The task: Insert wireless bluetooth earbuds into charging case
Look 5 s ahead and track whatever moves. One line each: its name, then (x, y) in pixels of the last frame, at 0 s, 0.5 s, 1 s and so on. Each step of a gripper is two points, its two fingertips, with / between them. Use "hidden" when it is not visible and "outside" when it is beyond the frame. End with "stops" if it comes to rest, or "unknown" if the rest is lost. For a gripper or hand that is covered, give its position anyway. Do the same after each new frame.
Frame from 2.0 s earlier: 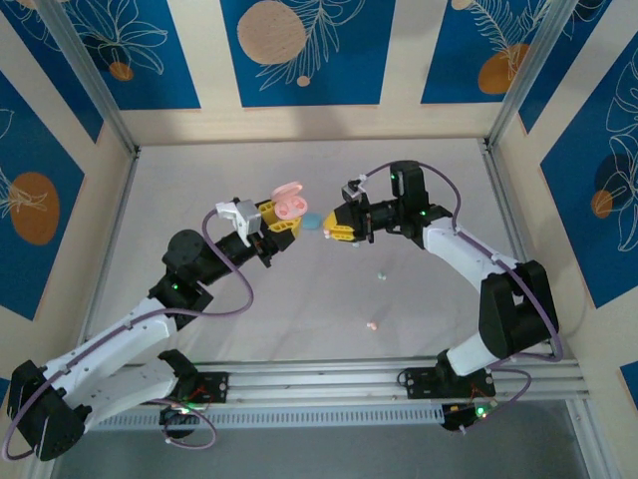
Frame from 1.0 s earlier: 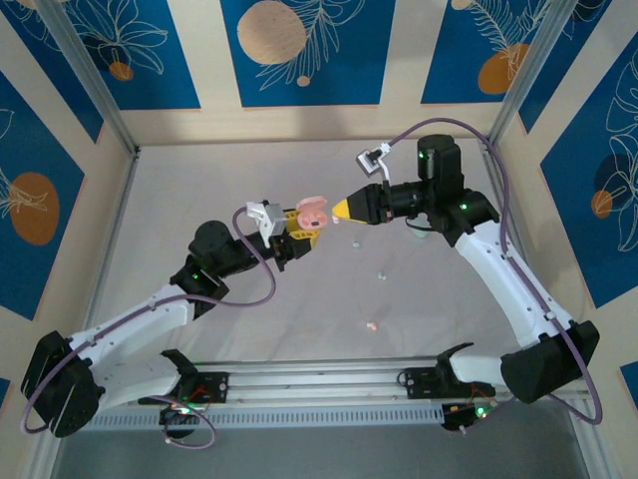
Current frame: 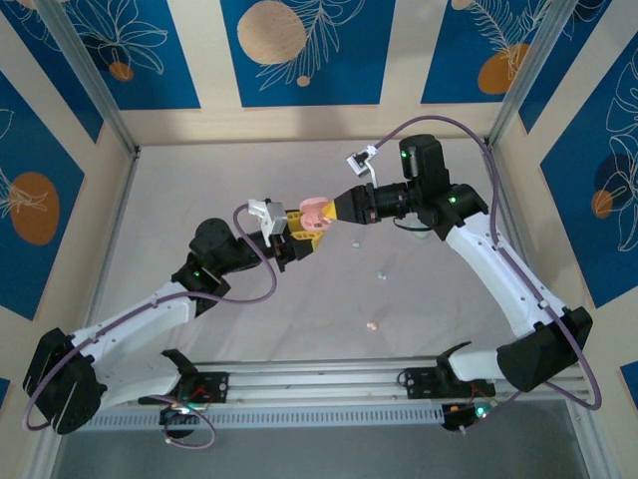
pink earbud: (325, 221) (323, 221) (322, 221) (321, 220) (320, 220) (320, 220) (320, 217) (318, 214) stops
pink earbud: (372, 325) (372, 325) (372, 325) (372, 325) (372, 325) (372, 325) (372, 325) (372, 325) (372, 325) (372, 325) (357, 315)
robot's right gripper: (325, 207)/(327, 208) (323, 207)/(326, 207) (322, 205)/(326, 206) (322, 206)/(327, 207) (323, 205)/(329, 206) (325, 204)/(333, 204) (343, 198)/(353, 197) (382, 263)/(394, 269) (376, 317)/(390, 324) (368, 319)/(382, 326) (349, 302)/(362, 305)

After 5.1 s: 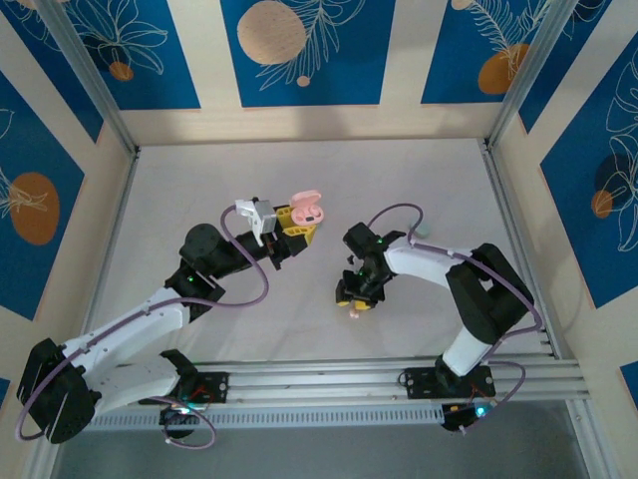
pink earbud: (354, 313) (354, 314) (355, 314) (355, 314) (354, 309) (355, 255) (336, 221) (315, 222) stops
robot's right gripper: (346, 300)/(360, 302) (350, 302)/(362, 302) (354, 305)/(363, 304) (355, 307)/(363, 305) (356, 304)/(361, 303) (360, 241)/(365, 243) (338, 206)/(341, 208) (318, 208)/(322, 210) (314, 205)/(318, 207) stops

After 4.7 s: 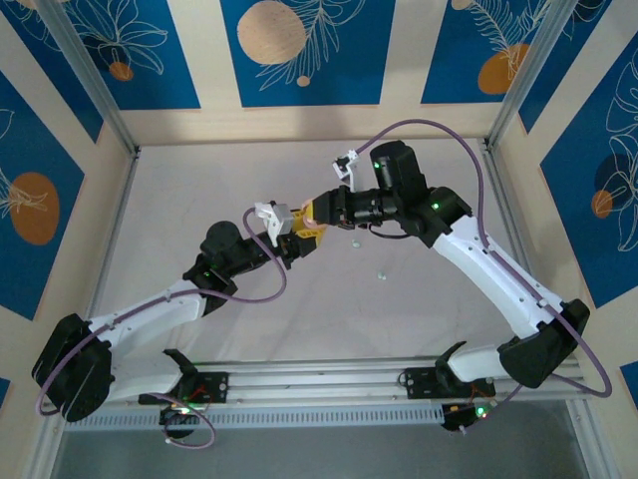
robot's right gripper: (311, 207)/(316, 208) (312, 208)/(317, 209) (311, 208)/(318, 210) (312, 208)/(319, 210) (313, 208)/(321, 210) (314, 208)/(321, 210) (315, 207)/(321, 209) (313, 209)/(319, 210) (315, 211)/(322, 212) (328, 202)/(336, 203) (367, 195)/(377, 198)

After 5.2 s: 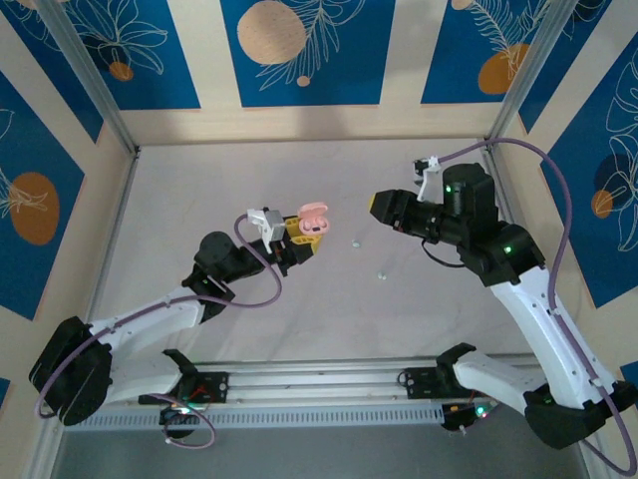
pink earbud charging case: (313, 219) (316, 223) (321, 224) (319, 224) (318, 220) (320, 216) (320, 216) (322, 231) (325, 249) (306, 242) (298, 239)
robot's left gripper: (315, 223)/(320, 233) (317, 227)/(322, 236) (323, 228)/(327, 237) (322, 225)/(326, 234) (320, 219)/(325, 229) (324, 214)/(329, 224) (324, 212)/(331, 226) (307, 213)/(323, 236) (261, 216)/(288, 229) (220, 224)/(255, 225) (217, 224)/(252, 225)
robot's right gripper: (378, 195)/(388, 200) (356, 181)/(370, 191) (322, 186)/(336, 194) (318, 208)/(332, 214) (326, 211)/(334, 221) (323, 211)/(327, 219) (324, 212)/(326, 217) (332, 215)/(336, 220) (327, 243)/(333, 248) (305, 232)/(311, 237) (298, 233)/(306, 239)

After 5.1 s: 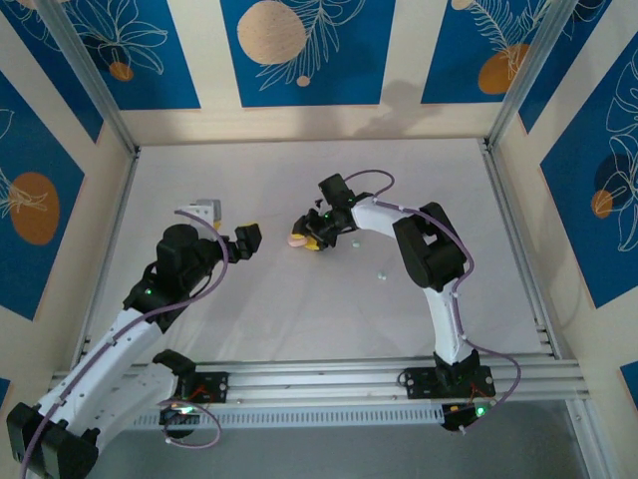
mint green earbud charging case: hidden hidden (420, 229) (420, 229) (417, 229) (415, 230) (415, 230) (401, 229) (365, 227) (337, 226) (335, 226)
robot's left gripper: (218, 222)/(252, 223) (223, 221)/(257, 222) (250, 222)/(279, 224) (254, 222)/(281, 224) (254, 218)/(281, 220) (254, 218)/(281, 219) (256, 218)/(283, 219) (257, 216)/(284, 217) (276, 212)/(298, 214) (313, 215)/(328, 220) (328, 221)/(339, 224)
robot's right gripper: (298, 234)/(308, 241) (324, 217)/(342, 225) (429, 210)/(446, 223) (418, 216)/(437, 225) (410, 227)/(430, 232) (414, 230)/(431, 231) (414, 231)/(429, 231) (407, 226)/(420, 226) (352, 219)/(363, 212) (336, 229)/(345, 218) (334, 229)/(342, 218)

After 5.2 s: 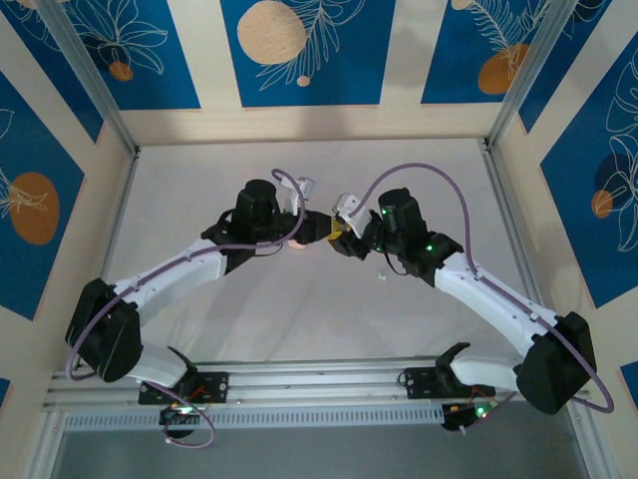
mint green earbud charging case: (334, 226) (334, 211) (337, 199) (338, 197) (340, 194) (339, 205) (336, 210) (337, 211) (337, 209) (334, 206) (331, 202)
robot's left gripper: (333, 222)/(337, 223) (329, 205)/(332, 204) (331, 195)/(334, 193) (333, 194)/(335, 192) (328, 193)/(336, 190) (321, 199)/(331, 221) (329, 207)/(335, 224) (331, 209)/(335, 220) (332, 210)/(335, 221) (332, 208)/(335, 219) (327, 206)/(331, 216)
robot's right gripper: (334, 228)/(343, 217) (352, 222)/(367, 203) (344, 208)/(357, 187) (338, 199)/(346, 183) (341, 194)/(346, 181) (341, 206)/(342, 194) (338, 212)/(338, 199) (338, 212)/(338, 200) (341, 204)/(342, 188) (342, 189)/(349, 174) (364, 171)/(376, 162)

